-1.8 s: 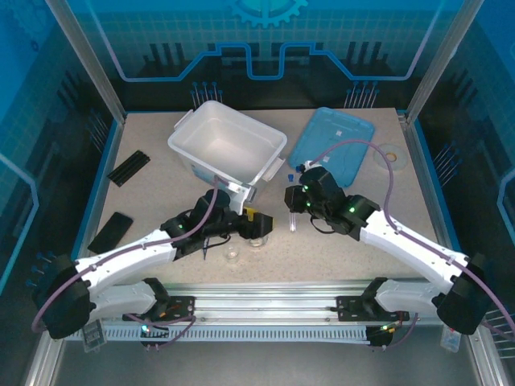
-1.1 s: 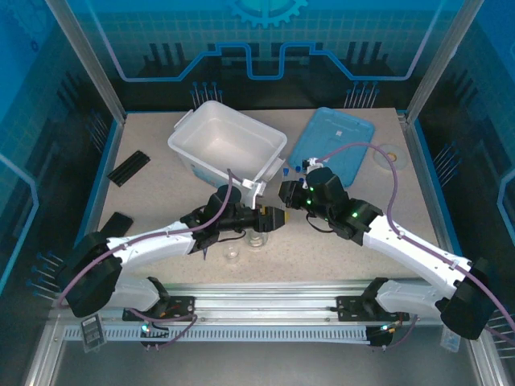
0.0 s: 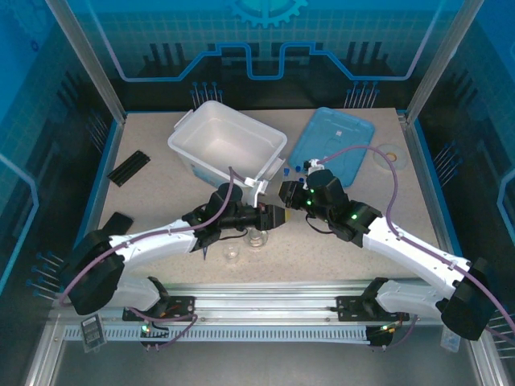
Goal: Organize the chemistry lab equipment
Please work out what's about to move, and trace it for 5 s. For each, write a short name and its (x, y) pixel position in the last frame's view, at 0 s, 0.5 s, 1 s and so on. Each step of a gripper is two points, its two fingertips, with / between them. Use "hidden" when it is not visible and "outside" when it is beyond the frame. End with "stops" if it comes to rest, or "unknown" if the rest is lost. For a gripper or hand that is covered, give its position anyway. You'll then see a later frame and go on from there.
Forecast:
blue-capped test tube: (283, 198) (283, 197) (278, 195) (274, 197) (272, 199) (271, 200) (274, 198) (286, 191) (307, 188) (319, 190) (316, 189)
robot's left gripper: (283, 213)/(290, 214) (286, 213)/(288, 214) (277, 213)/(279, 214) (265, 213)/(268, 215) (268, 216)/(270, 218) (269, 217)/(271, 219) (264, 212)/(275, 222) (254, 201)/(273, 213) (244, 200)/(268, 211) (241, 201)/(266, 212) (239, 203)/(264, 213)
robot's right gripper: (282, 186)/(287, 187) (282, 186)/(287, 187) (298, 168)/(308, 171) (288, 178)/(296, 180) (283, 182)/(290, 185) (279, 187)/(283, 188) (282, 184)/(284, 185) (294, 177)/(297, 177) (312, 177)/(317, 177) (323, 177)/(328, 177) (321, 173)/(326, 173)

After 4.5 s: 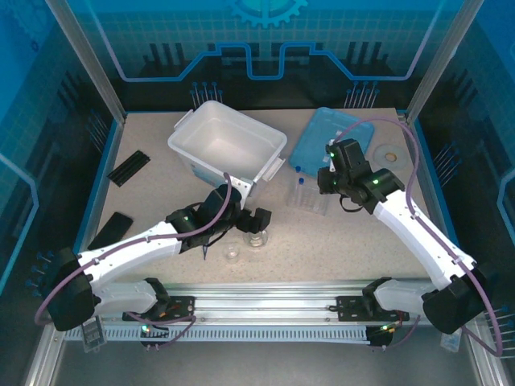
robot's left gripper: (241, 201)/(266, 212) (239, 203)/(264, 213) (237, 202)/(262, 213) (234, 204)/(260, 214) (234, 204)/(259, 214) (233, 203)/(259, 214) (233, 204)/(259, 214) (233, 204)/(258, 214) (235, 212)/(256, 221) (245, 226)/(263, 236) (249, 226)/(262, 234)
robot's right gripper: (323, 177)/(328, 177) (321, 173)/(326, 173) (318, 169)/(322, 169) (316, 170)/(321, 170) (317, 170)/(322, 170) (316, 172)/(323, 172) (318, 170)/(327, 170) (322, 167)/(337, 167) (326, 172)/(343, 172) (332, 182)/(349, 183) (333, 186)/(348, 187)

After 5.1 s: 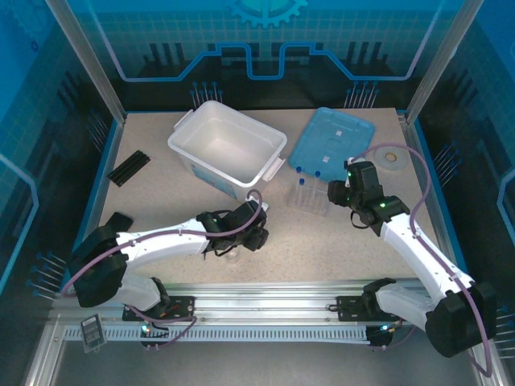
glass flask: hidden (257, 236) (260, 230) (264, 221) (268, 211) (262, 184) (253, 171) (243, 165) (244, 166) hidden hidden
robot's left gripper: (249, 227)/(261, 234) (250, 230)/(259, 234) (253, 229)/(258, 233) (254, 227)/(258, 230) (261, 208)/(266, 211) (256, 181)/(262, 184) (239, 161)/(245, 163) (235, 158)/(240, 160) (239, 160)/(244, 161) (243, 166)/(248, 168) (245, 169)/(249, 171)
robot's right gripper: (334, 187)/(348, 188) (336, 190)/(349, 191) (338, 190)/(349, 191) (338, 190)/(350, 191) (339, 198)/(351, 199) (335, 199)/(356, 201) (335, 198)/(358, 200) stops

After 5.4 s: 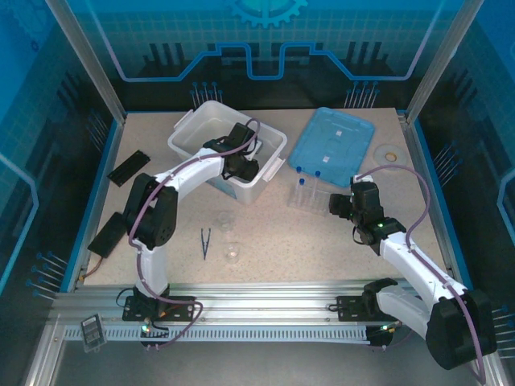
robot's left gripper: (247, 170)/(252, 172) (246, 168)/(255, 172) (242, 164)/(259, 171) (235, 152)/(254, 160) (223, 175)/(244, 183) (212, 200)/(232, 208) (214, 208)/(234, 214) (215, 215)/(231, 220) (217, 216)/(231, 219) (220, 216)/(228, 219) (214, 213)/(222, 215)

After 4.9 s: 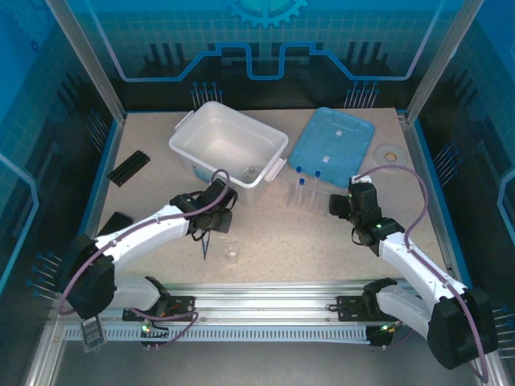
small clear beaker: (221, 227) hidden hidden hidden hidden hidden (230, 166) (230, 166) (231, 167) hidden (231, 167)
robot's left gripper: (215, 217)/(224, 219) (210, 192)/(219, 195) (216, 156)/(225, 159) (222, 143)/(231, 145) (223, 150)/(232, 152) (223, 156)/(231, 158) (226, 161)/(233, 163) (226, 162)/(237, 165) (222, 157)/(239, 161) (211, 142)/(233, 147) (216, 179)/(237, 186)
robot's right gripper: (337, 198)/(361, 199) (337, 198)/(361, 199) (337, 198)/(361, 199) (337, 198)/(361, 199) (337, 198)/(361, 199) (337, 198)/(361, 199) (312, 204)/(335, 198) (296, 207)/(317, 197) (291, 205)/(312, 193) (288, 200)/(311, 187) (282, 194)/(304, 179)

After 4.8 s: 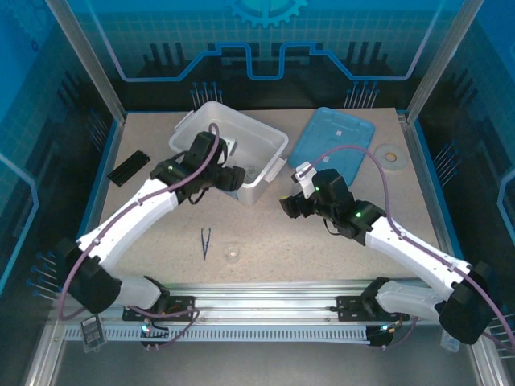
robot's left gripper: (217, 167)/(238, 174) (221, 204)/(241, 213) (218, 230)/(239, 241) (221, 242)/(240, 253) (222, 248)/(237, 256) (222, 248)/(233, 254) (225, 221)/(238, 227) (222, 166)/(236, 171) (213, 143)/(226, 147) (203, 135)/(215, 137) (206, 138)/(218, 141)
robot's right gripper: (285, 197)/(307, 182) (280, 193)/(301, 177) (280, 195)/(301, 179) (280, 197)/(302, 180) (280, 197)/(301, 180) (280, 197)/(301, 180) (280, 197)/(301, 180) (277, 197)/(298, 180) (274, 195)/(294, 178) (269, 192)/(289, 174) (268, 191)/(288, 173)

